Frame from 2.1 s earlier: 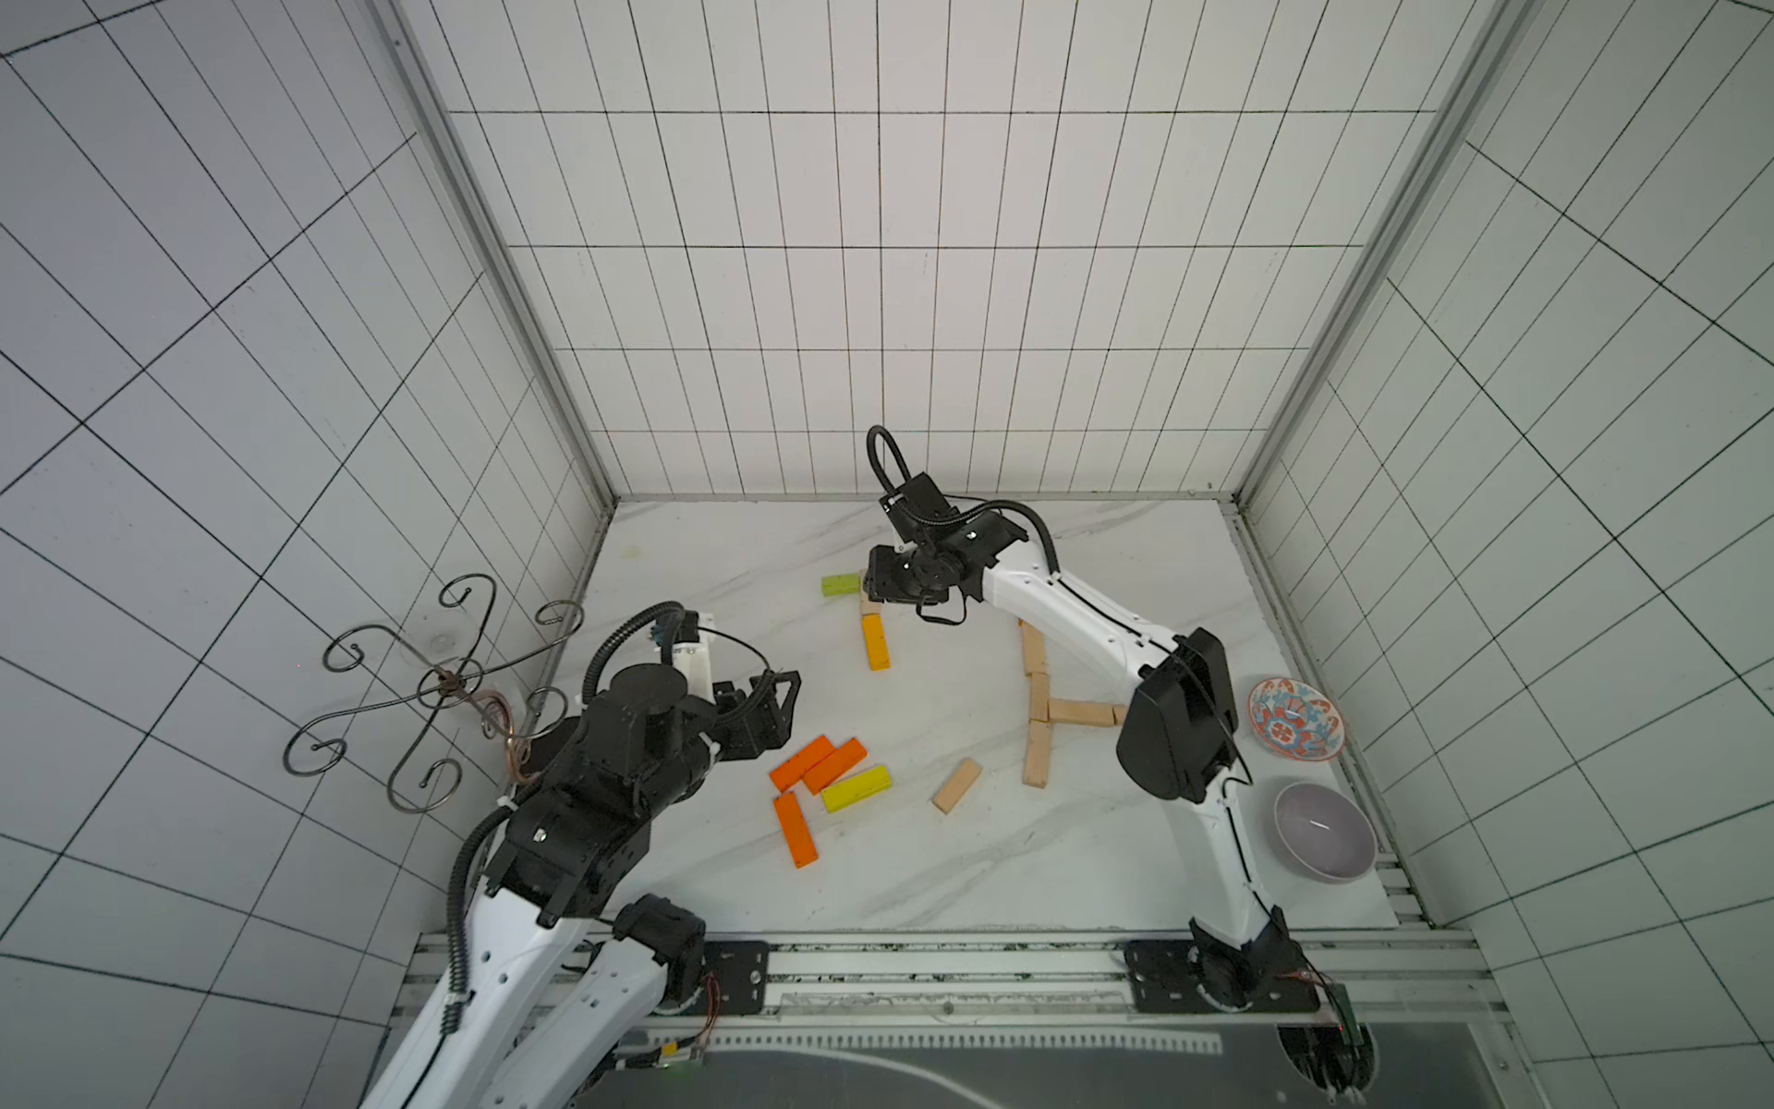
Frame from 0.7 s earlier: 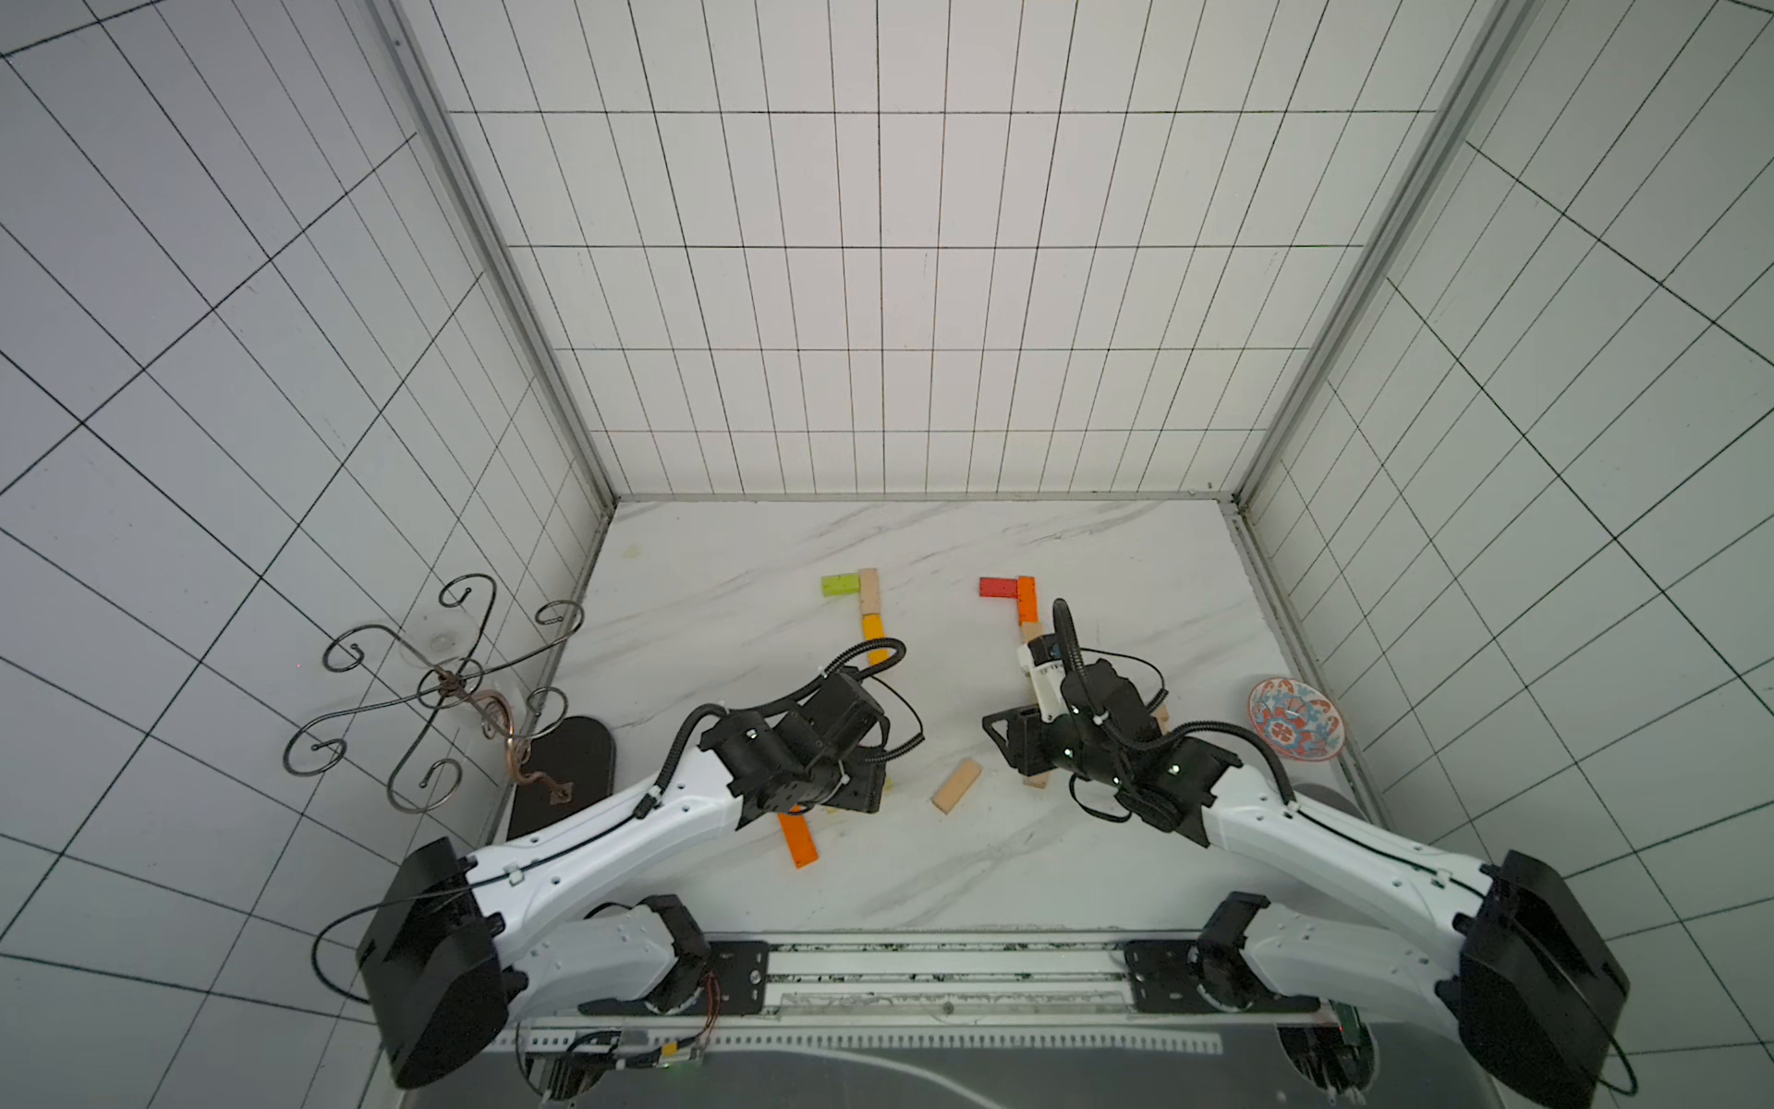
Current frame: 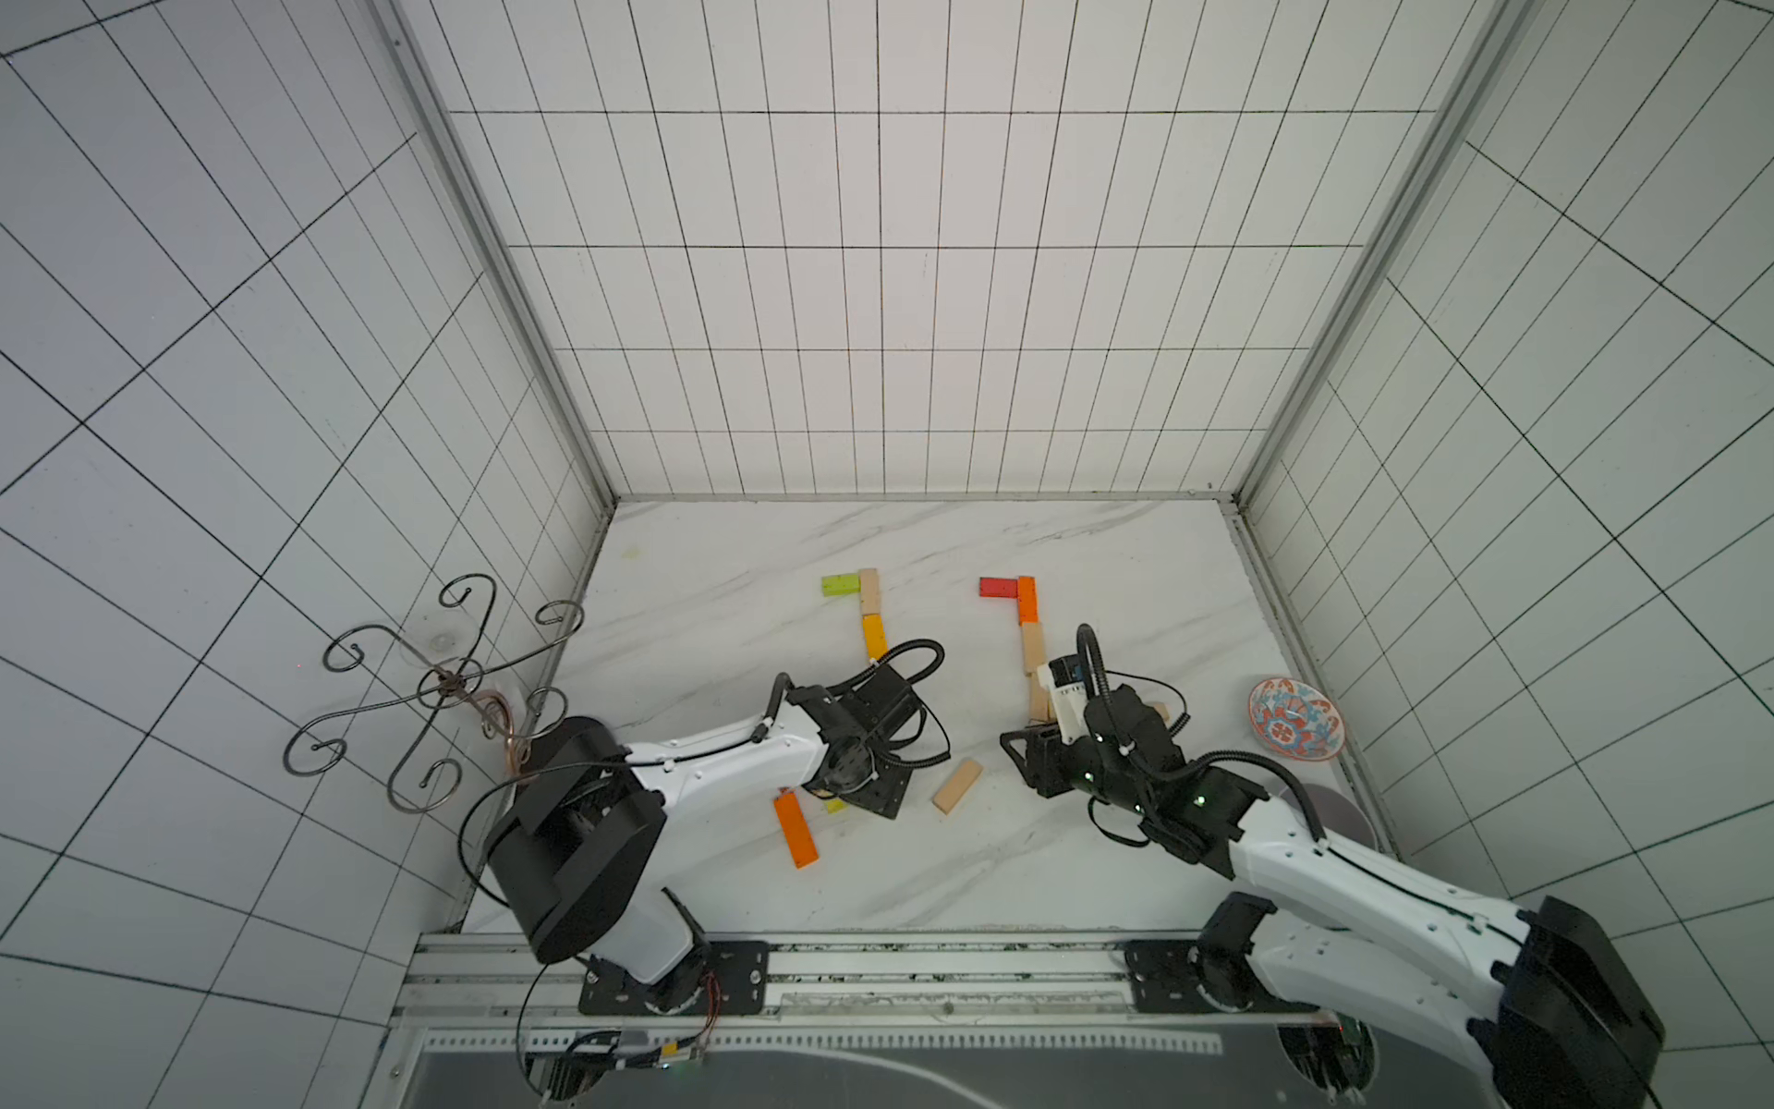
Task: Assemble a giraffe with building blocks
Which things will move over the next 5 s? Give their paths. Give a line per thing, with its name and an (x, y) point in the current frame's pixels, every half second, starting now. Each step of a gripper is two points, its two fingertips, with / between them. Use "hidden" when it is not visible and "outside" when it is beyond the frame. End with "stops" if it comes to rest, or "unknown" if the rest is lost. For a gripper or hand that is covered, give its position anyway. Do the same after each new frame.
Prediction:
yellow block: (856, 787) (860, 791) (868, 789) (873, 744) (874, 728) (884, 714) (879, 702) stops
robot's left gripper: (838, 778)/(893, 799) (848, 785)/(890, 805) (861, 787)/(877, 793) (865, 744)/(881, 745) (868, 727)/(885, 726) (880, 711)/(896, 711) (874, 701)/(890, 700) stops

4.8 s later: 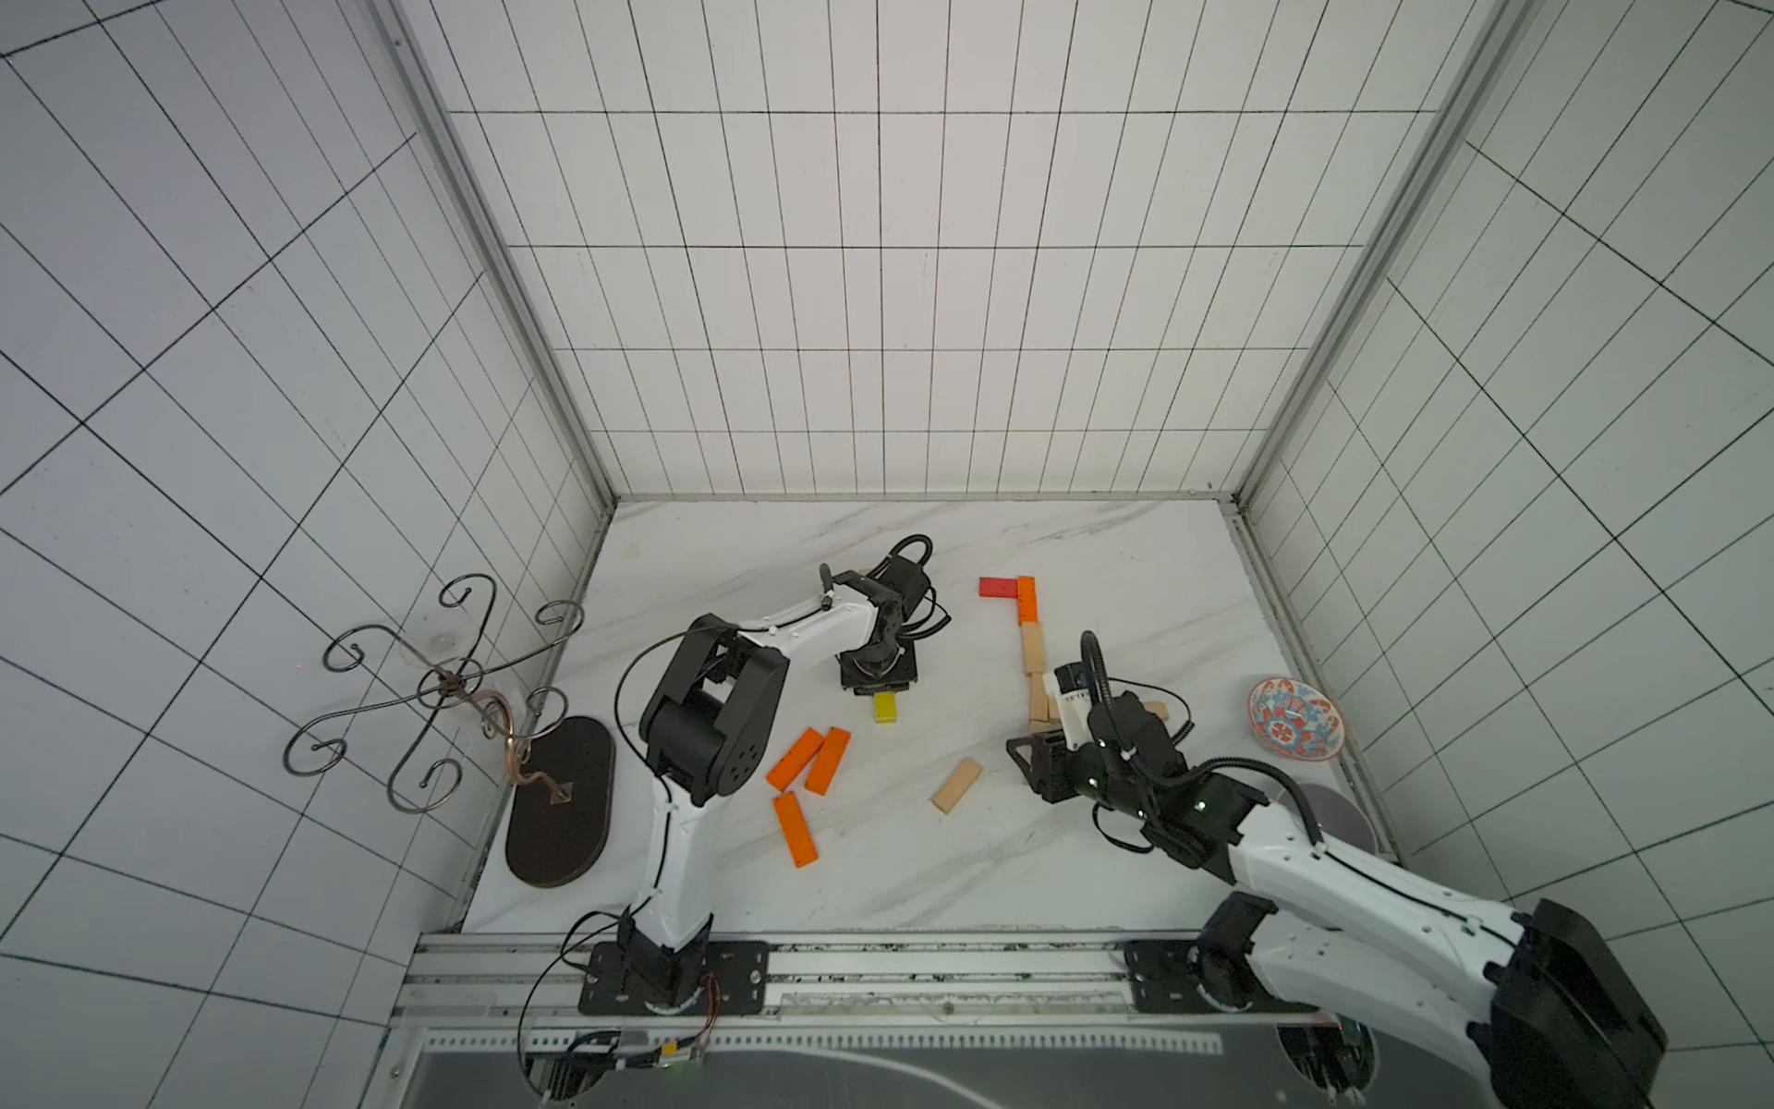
robot's left gripper: (875, 691)/(897, 689) (876, 690)/(894, 688) (872, 688)/(895, 686) (871, 687)/(896, 685) (857, 690)/(896, 686) (816, 637)/(863, 630) (690, 661)/(747, 648) (647, 690)/(706, 674) stops
robot's right gripper: (1008, 744)/(1030, 739) (1007, 745)/(1030, 739) (1006, 745)/(1029, 739) (1005, 744)/(1028, 739) (1006, 745)/(1028, 740) (1011, 768)/(1036, 766) (901, 747)/(935, 749) (813, 757)/(851, 759) (808, 762)/(841, 764) (819, 761)/(839, 762) (811, 749)/(831, 745)

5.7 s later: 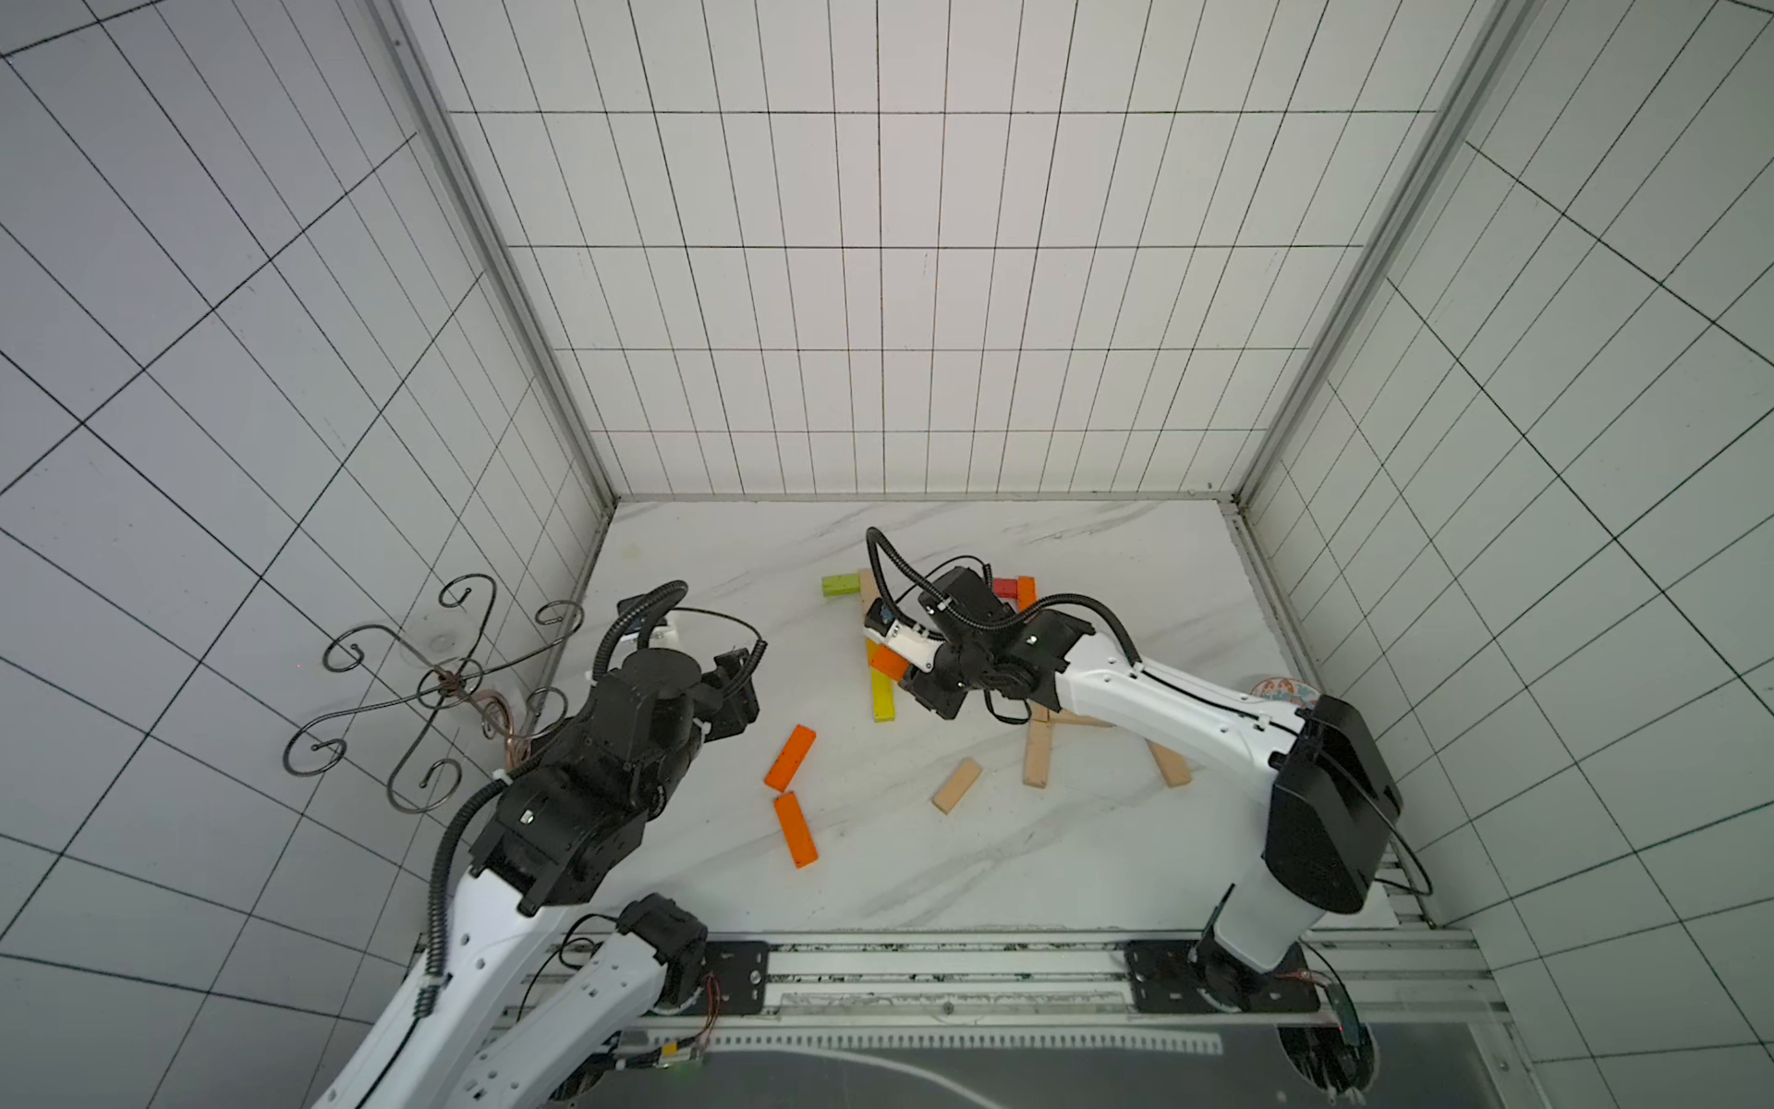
orange block: (898, 668) (937, 696) (942, 715) (935, 710) stops
robot's left gripper: (690, 671)/(747, 655) (720, 668)/(774, 653) (727, 666)/(781, 651) (728, 665)/(782, 651) (729, 662)/(783, 648) (729, 662)/(783, 648) (729, 662)/(782, 648) (728, 662)/(782, 648) (725, 657)/(778, 642) (706, 655)/(761, 638) (698, 661)/(752, 644)
robot's right gripper: (901, 684)/(911, 667) (940, 705)/(942, 687) (946, 723)/(945, 705) (935, 715)/(934, 698) (932, 720)/(930, 693) (927, 720)/(926, 701) (924, 722)/(923, 702) (923, 725)/(922, 697) (923, 729)/(921, 692) (912, 711)/(912, 672) (945, 762)/(939, 724)

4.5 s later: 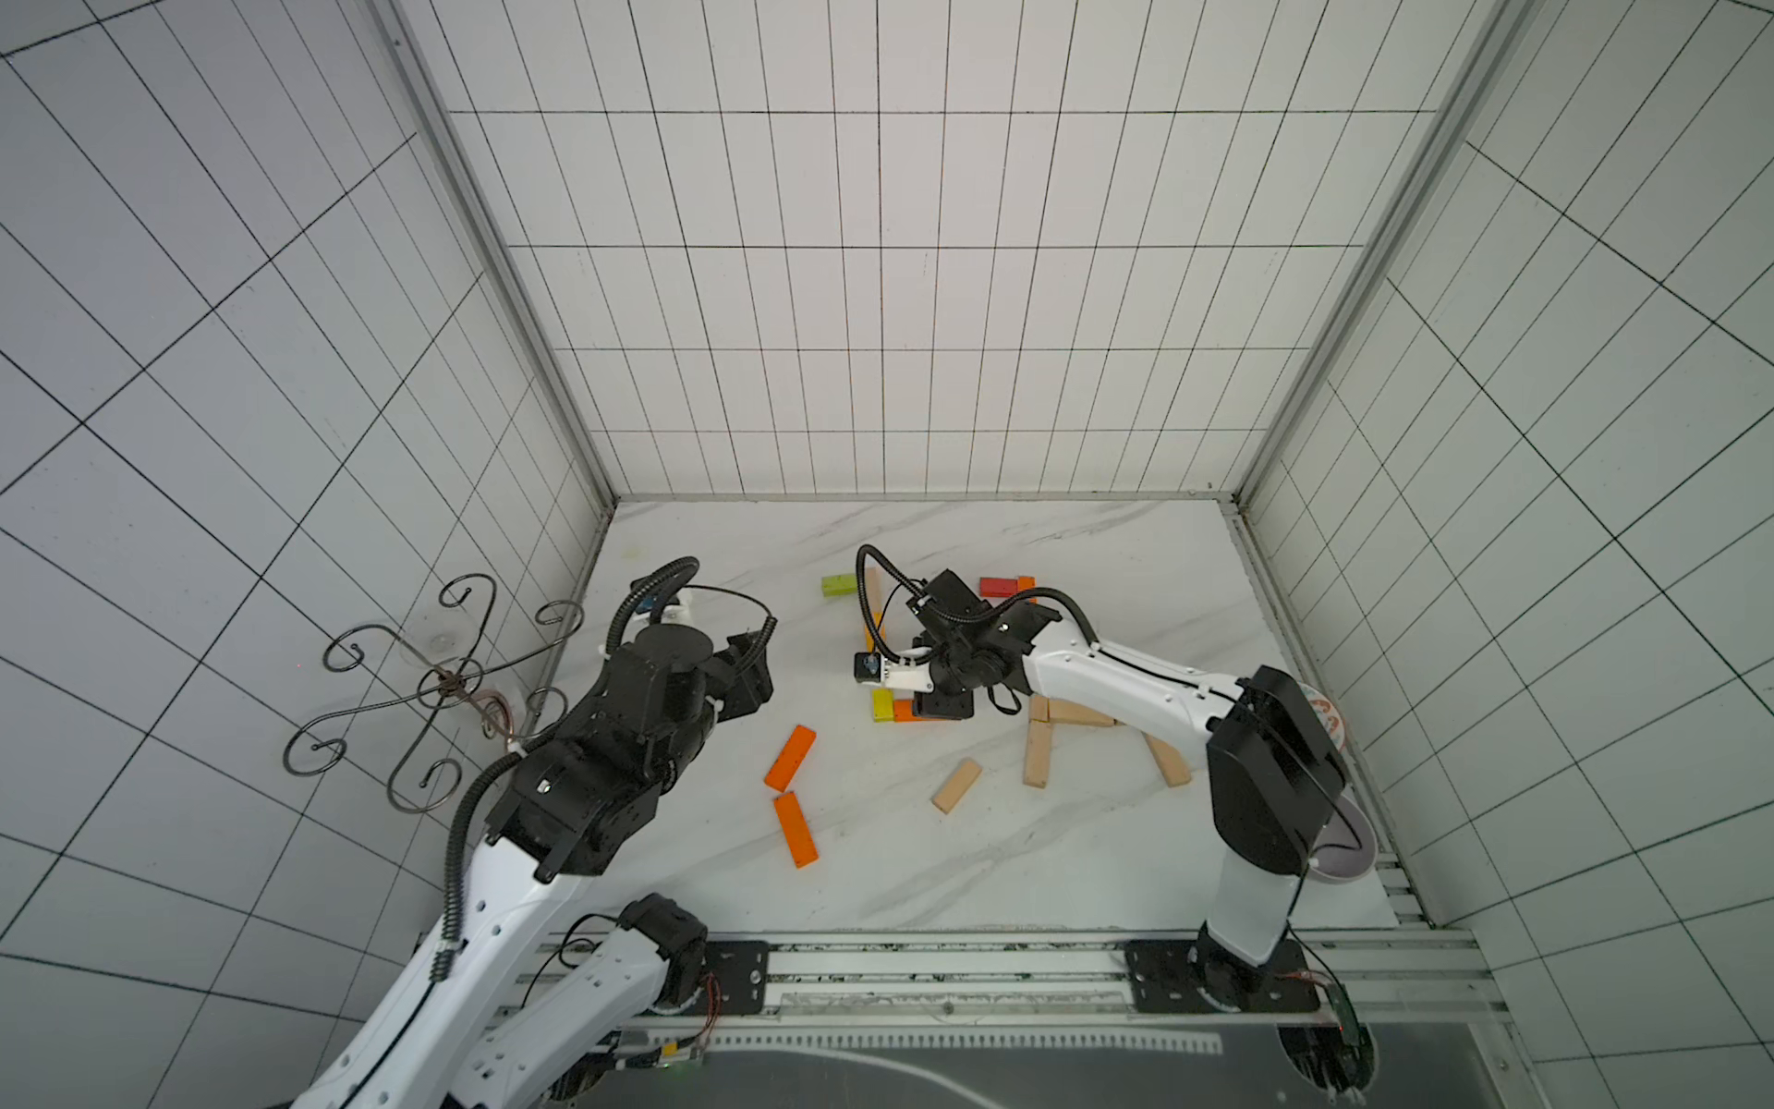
plain wooden block: (956, 785) (956, 785) (956, 785) (956, 785) (957, 787) (959, 790) hidden hidden (988, 709) stops
robot's right gripper: (912, 711)/(912, 672) (945, 762)/(939, 724) (961, 800)/(951, 754) (961, 807)/(949, 763) (959, 810)/(949, 772) (959, 793)/(956, 778) (997, 738)/(996, 723) (988, 724)/(988, 709) (979, 718)/(979, 704) stops

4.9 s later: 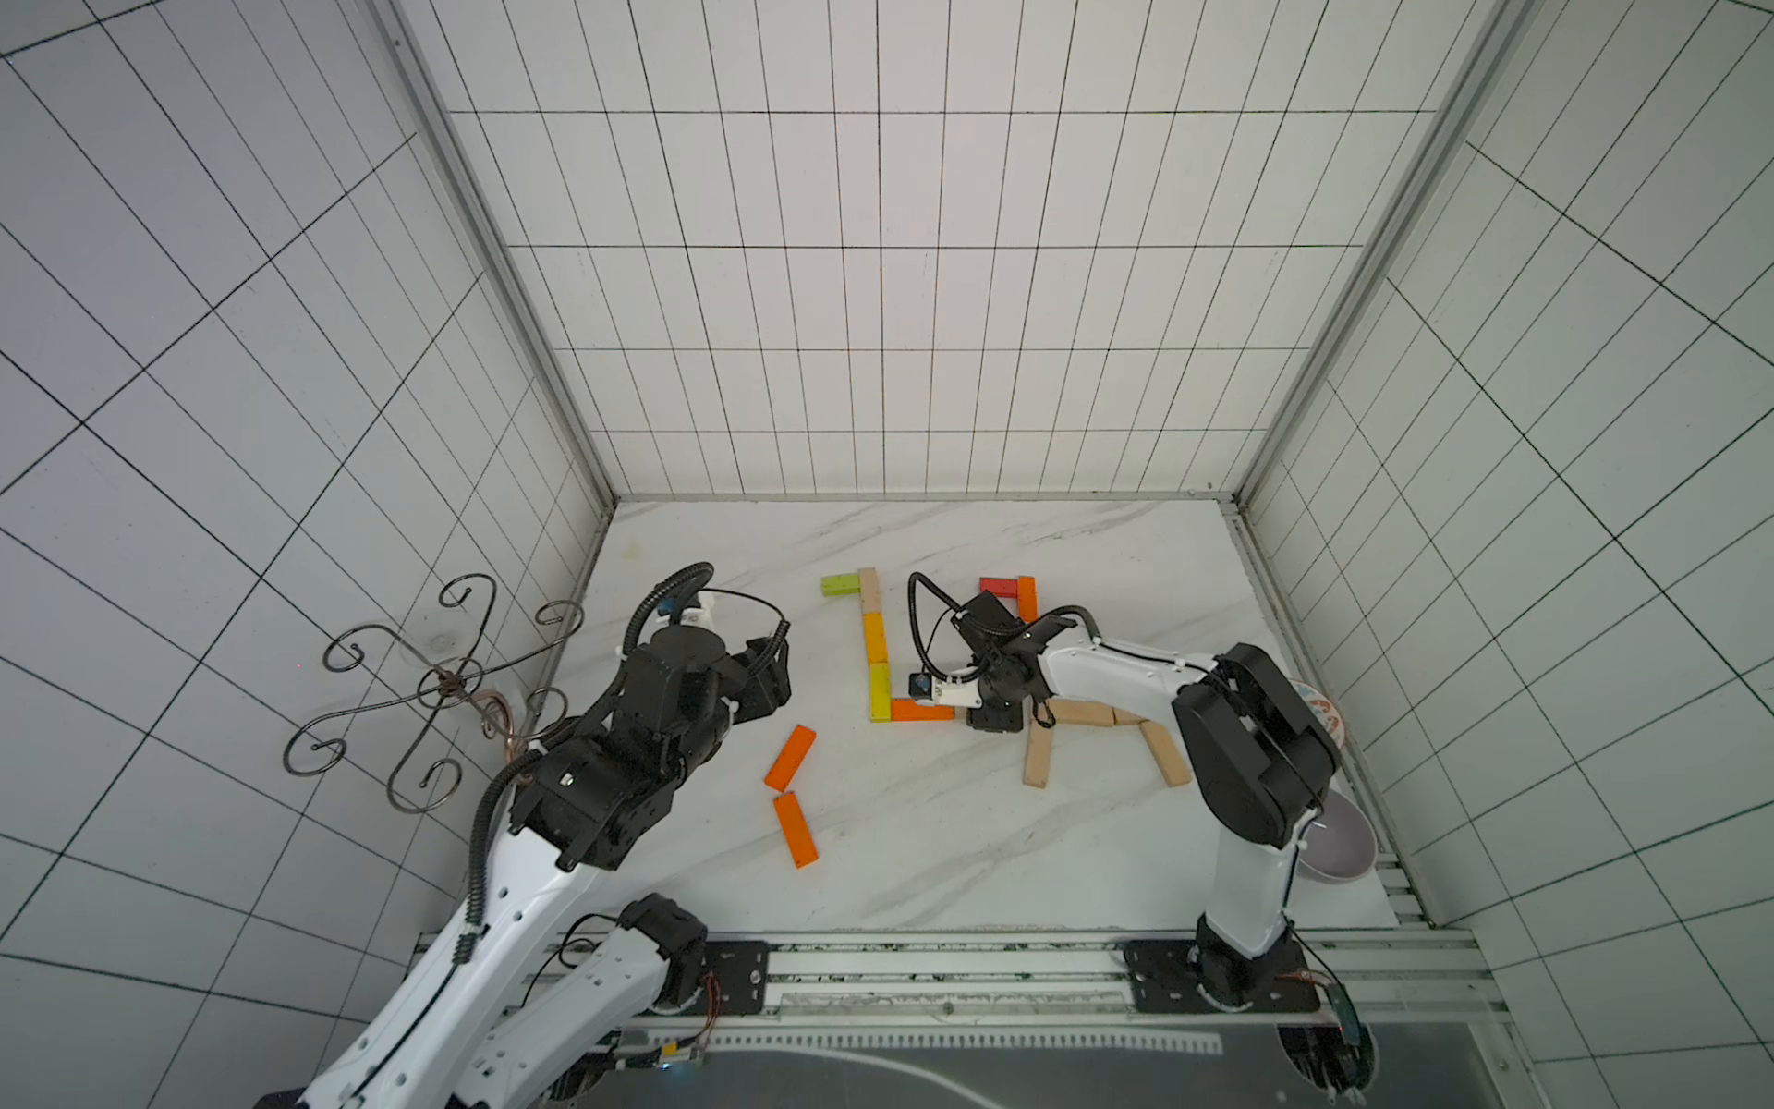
orange block: (795, 829) (795, 829) (795, 829) (795, 829) (795, 829) (795, 829) (813, 825) (849, 806) (860, 791) stops
robot's left gripper: (732, 658)/(784, 643) (727, 662)/(779, 646) (711, 672)/(765, 656) (757, 760)/(810, 747) (762, 816)/(812, 801) (769, 836)/(809, 826) (799, 830)/(818, 828) (855, 789)/(874, 793) (848, 785)/(866, 790) (850, 782)/(878, 791) (854, 773)/(870, 778)
robot's right gripper: (977, 723)/(976, 694) (971, 721)/(971, 681) (937, 670)/(947, 628) (929, 735)/(950, 699) (945, 785)/(965, 750) (947, 790)/(967, 755) (945, 787)/(966, 753) (968, 761)/(993, 728) stops

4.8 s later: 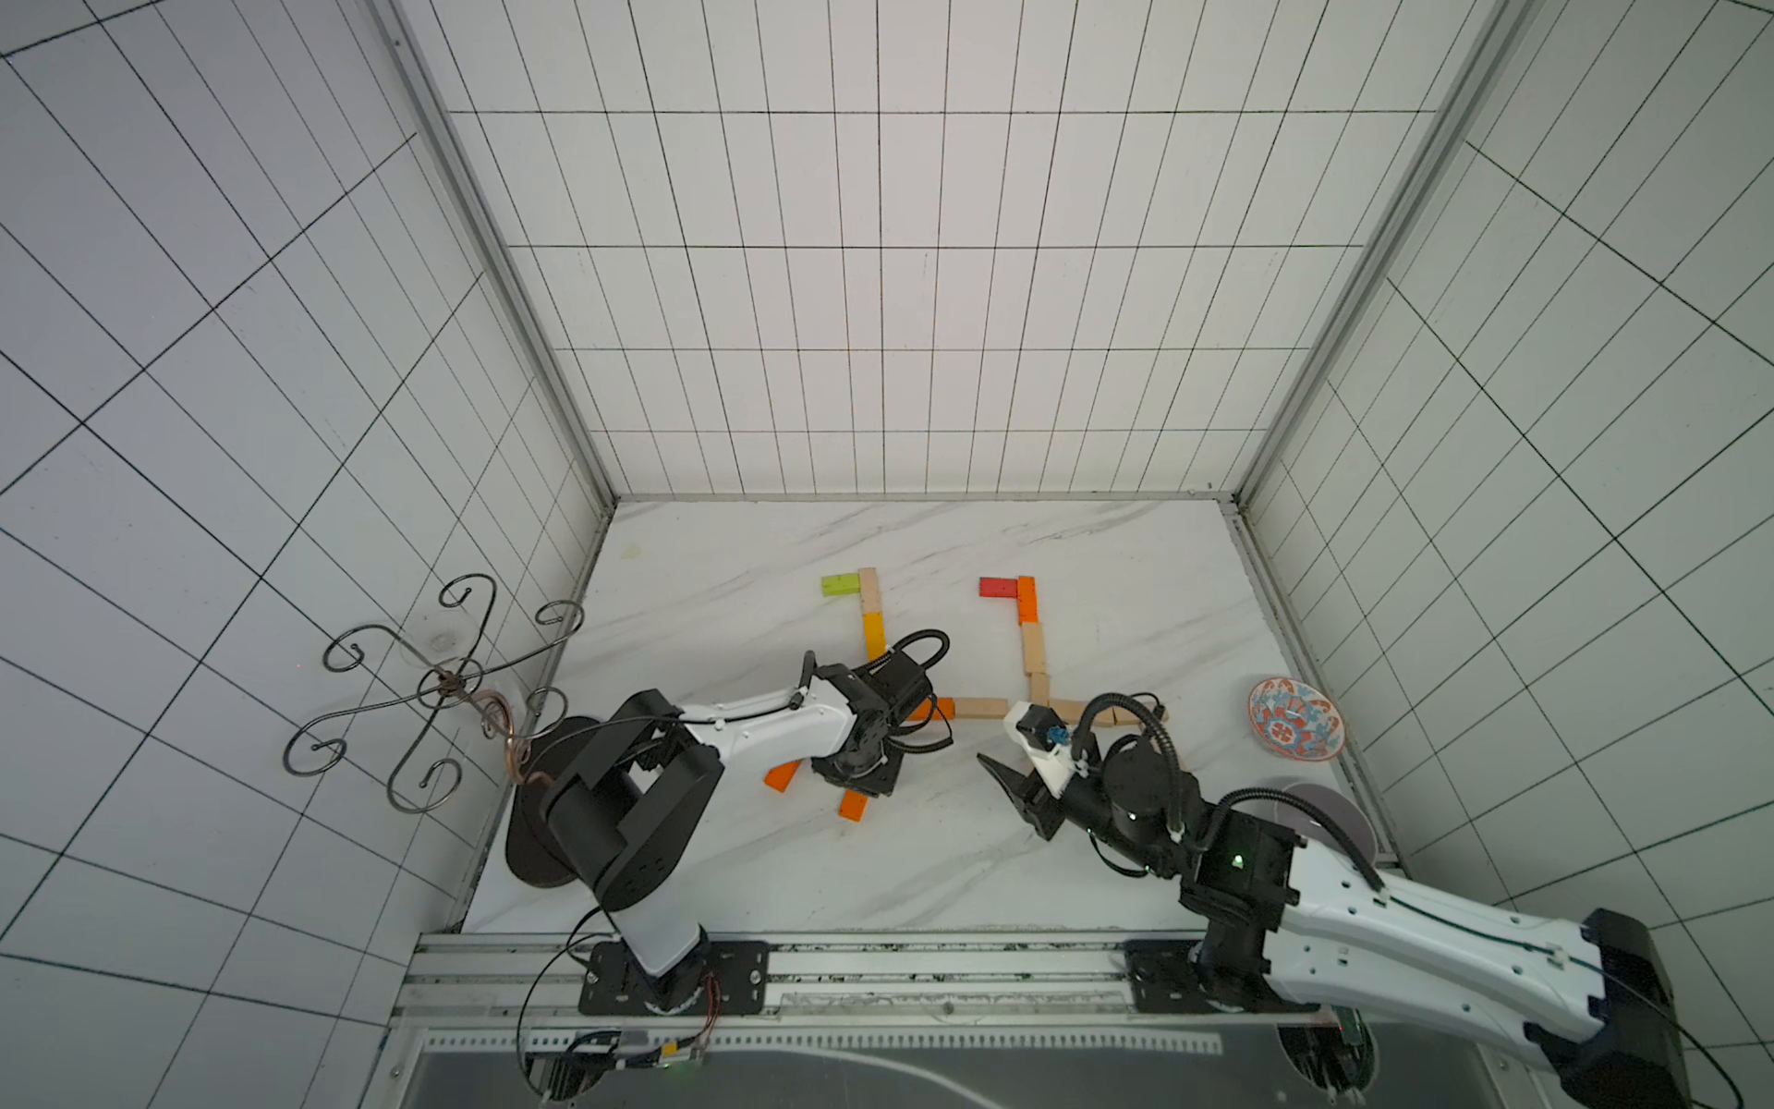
robot's left gripper: (854, 778)/(872, 783) (863, 761)/(879, 766) (863, 753)/(880, 757) (865, 749)/(885, 754) (866, 746)/(885, 751) (864, 745)/(889, 751) (862, 742)/(893, 750) (850, 679)/(886, 684) (734, 626)/(779, 628) (651, 651)/(700, 650) (645, 674)/(698, 671)
robot's right gripper: (978, 758)/(1003, 726) (977, 761)/(1002, 728) (979, 759)/(1005, 726) (979, 759)/(1005, 726) (978, 759)/(1004, 727) (978, 760)/(1003, 728) (978, 760)/(1004, 727) (980, 753)/(1012, 718) (971, 729)/(1003, 717) (851, 731)/(889, 742) (791, 734)/(832, 752)

